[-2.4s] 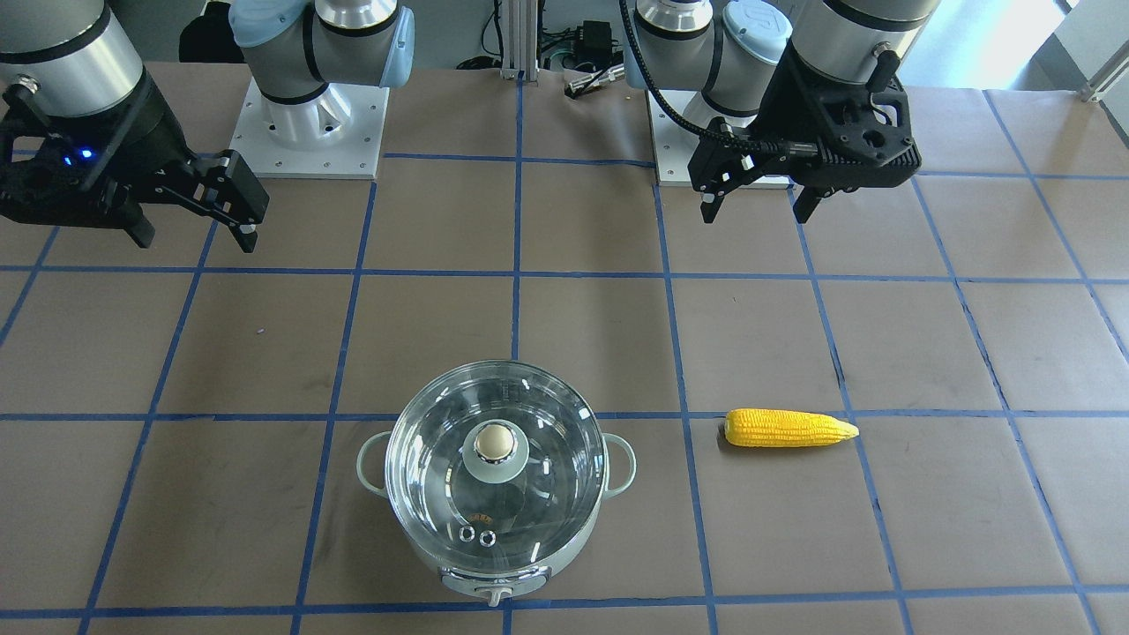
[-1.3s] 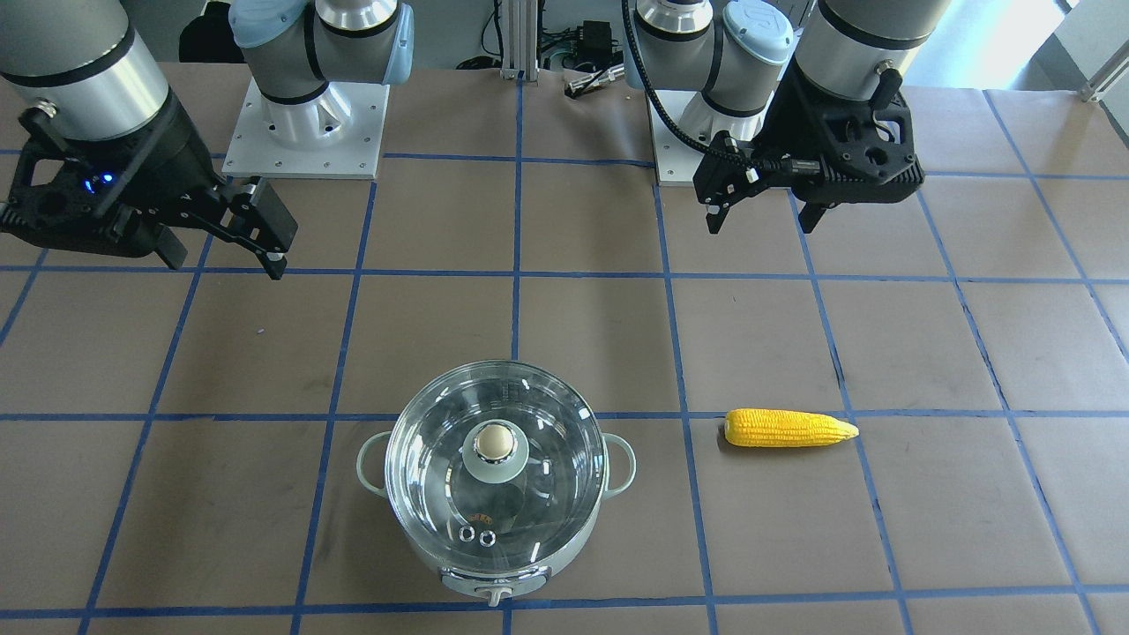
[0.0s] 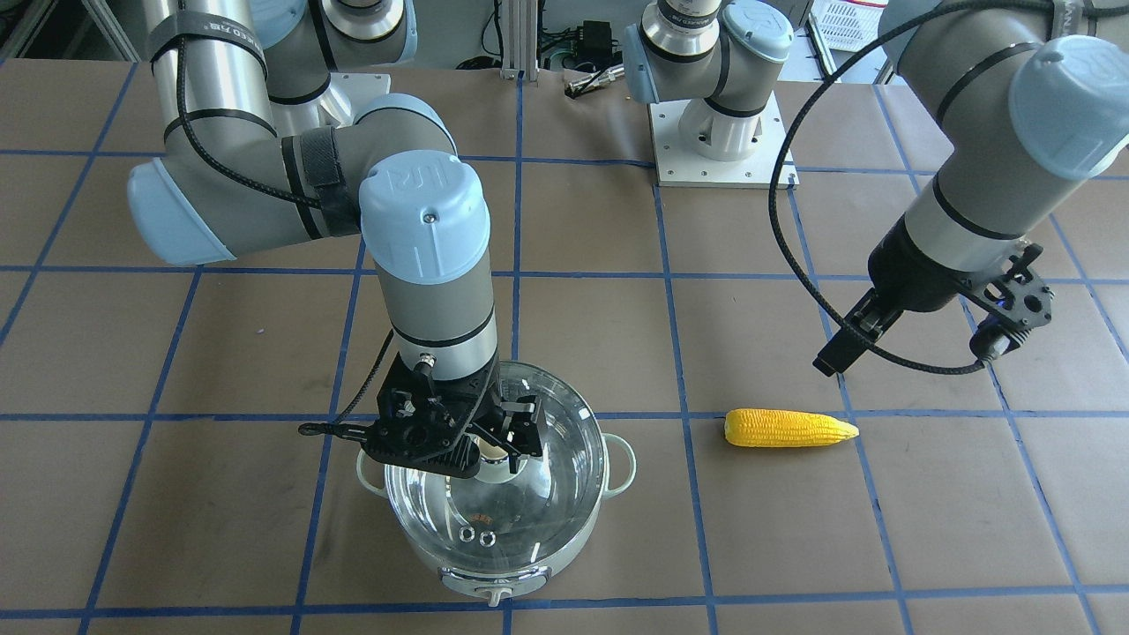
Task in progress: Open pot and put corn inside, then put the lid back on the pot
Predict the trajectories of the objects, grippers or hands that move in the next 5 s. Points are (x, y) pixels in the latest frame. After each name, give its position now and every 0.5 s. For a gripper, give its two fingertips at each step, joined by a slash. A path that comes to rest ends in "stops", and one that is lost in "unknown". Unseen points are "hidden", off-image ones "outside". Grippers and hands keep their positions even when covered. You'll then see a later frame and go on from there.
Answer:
glass pot lid: (496, 462) (496, 462) (496, 462) (496, 462) (496, 462) (483, 451) (383, 362) (282, 273) (237, 246) (222, 247) (223, 246)
yellow corn cob: (788, 429) (788, 429) (788, 429) (788, 429) (788, 429) (788, 428) (786, 421) (784, 413) (799, 390) (800, 369) (724, 388)
robot's left gripper: (864, 319)/(823, 367) (849, 341)/(841, 405) (809, 373)/(816, 440) (799, 381)/(812, 447) (791, 373)/(805, 437) (788, 385)/(802, 447) (779, 380)/(786, 440) (779, 393)/(783, 432) (784, 384)/(787, 414) (818, 326)/(819, 355) (723, 302)/(720, 329)
robot's right gripper: (510, 469)/(427, 453) (521, 474)/(439, 461) (540, 464)/(460, 456) (532, 464)/(458, 459) (516, 465)/(473, 464) (516, 459)/(471, 458) (432, 359)/(382, 356) (300, 246)/(249, 242) (238, 238)/(186, 236) stops

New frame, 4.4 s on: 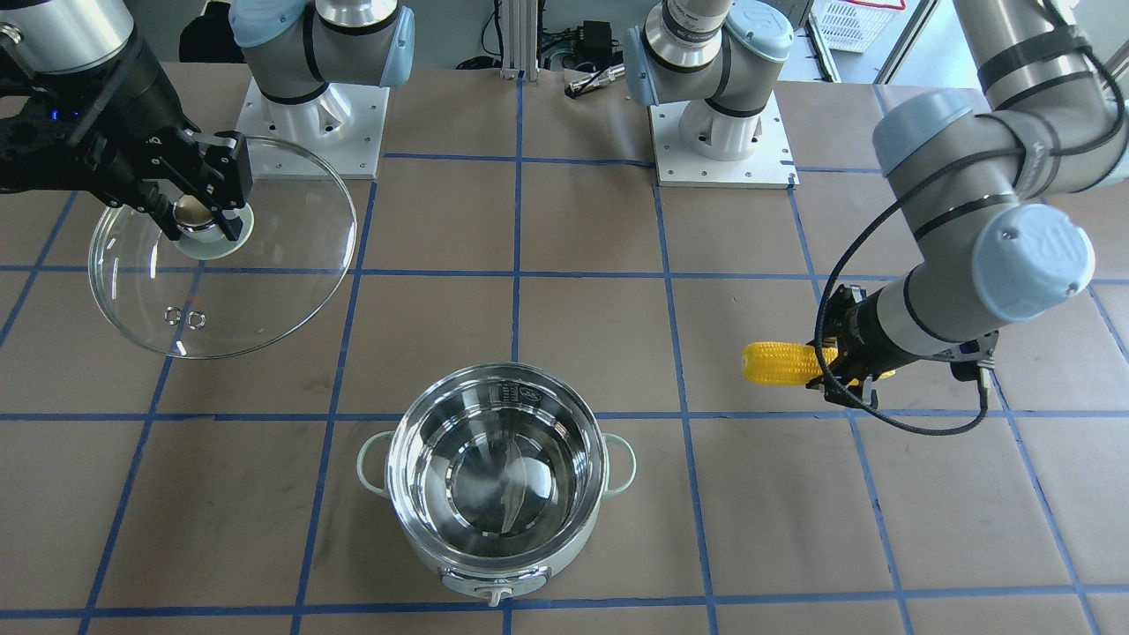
yellow corn cob: (817, 365) (740, 384) (664, 403) (593, 425) (531, 451) (519, 450) (515, 444) (512, 440) (513, 445) (508, 454) (501, 464)
robot's left gripper: (819, 337)/(821, 369) (747, 302)/(744, 329) (657, 352)/(653, 379) (592, 426)/(589, 454) (529, 448)/(528, 476) (509, 440)/(507, 467) (507, 436)/(505, 462) (513, 431)/(511, 457) (515, 435)/(513, 463) (514, 422)/(511, 472) (516, 393)/(512, 443)

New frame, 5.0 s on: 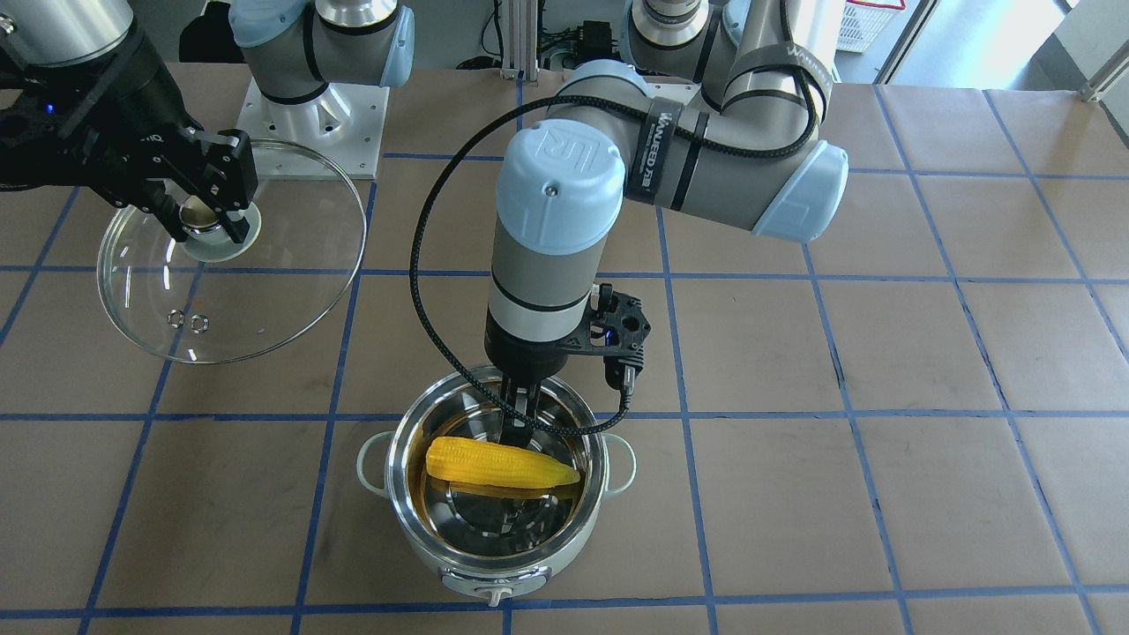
glass pot lid: (231, 250) (321, 305) (410, 359) (459, 398) (474, 426) (490, 453) (492, 459) stops
robot's left gripper: (516, 393)/(512, 443) (585, 318)/(575, 367) (803, 279)/(792, 343) (924, 260)/(872, 319) (910, 289)/(844, 332) (843, 310)/(768, 338) (820, 305)/(741, 328) stops
robot's right gripper: (241, 239)/(189, 237) (282, 306)/(228, 304) (439, 365)/(389, 361) (524, 405)/(478, 402) (530, 437)/(485, 433) (510, 457)/(466, 451) (509, 463)/(466, 456) stops

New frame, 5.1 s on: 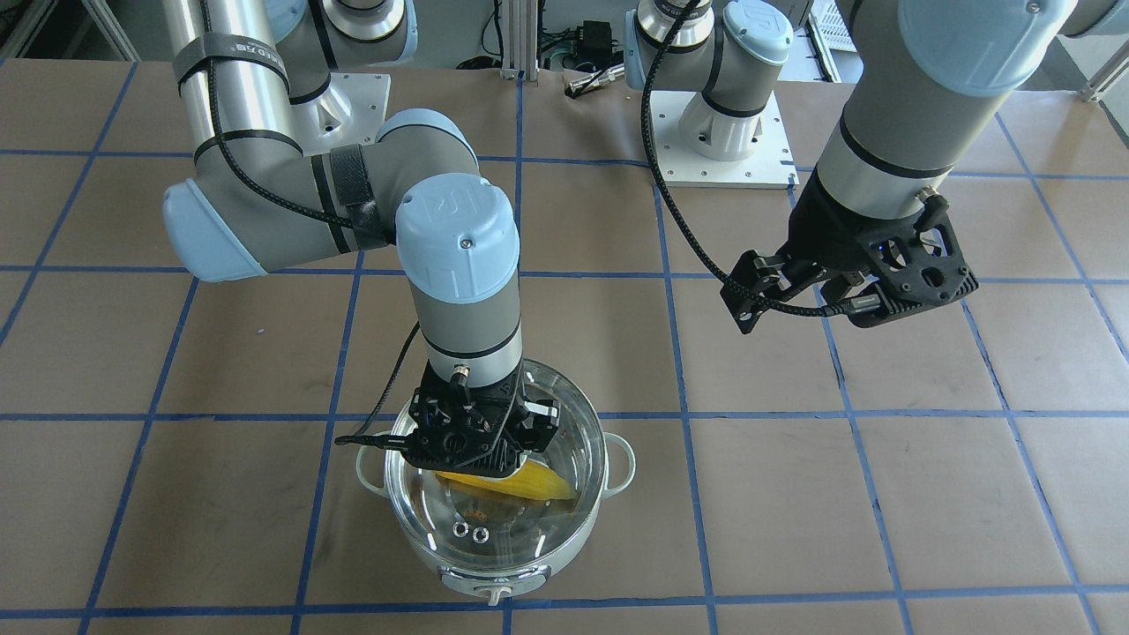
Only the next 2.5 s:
robot's right gripper: (513, 465)/(471, 459) (520, 465)/(466, 459) (446, 369)/(354, 364) (287, 223)/(188, 218) (281, 199)/(182, 195) (281, 201)/(183, 198)

